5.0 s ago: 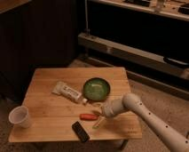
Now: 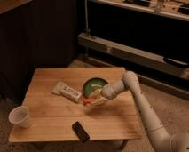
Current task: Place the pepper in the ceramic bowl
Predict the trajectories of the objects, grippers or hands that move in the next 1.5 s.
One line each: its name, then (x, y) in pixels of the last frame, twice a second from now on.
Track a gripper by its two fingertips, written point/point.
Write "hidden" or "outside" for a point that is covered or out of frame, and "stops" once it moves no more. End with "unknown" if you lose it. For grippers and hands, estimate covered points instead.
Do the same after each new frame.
small red pepper: (91, 101) (91, 101) (91, 101) (89, 95)
robot's right gripper: (91, 100)/(92, 107) (91, 98)/(93, 107) (92, 101)/(92, 104) (91, 96)/(91, 97)

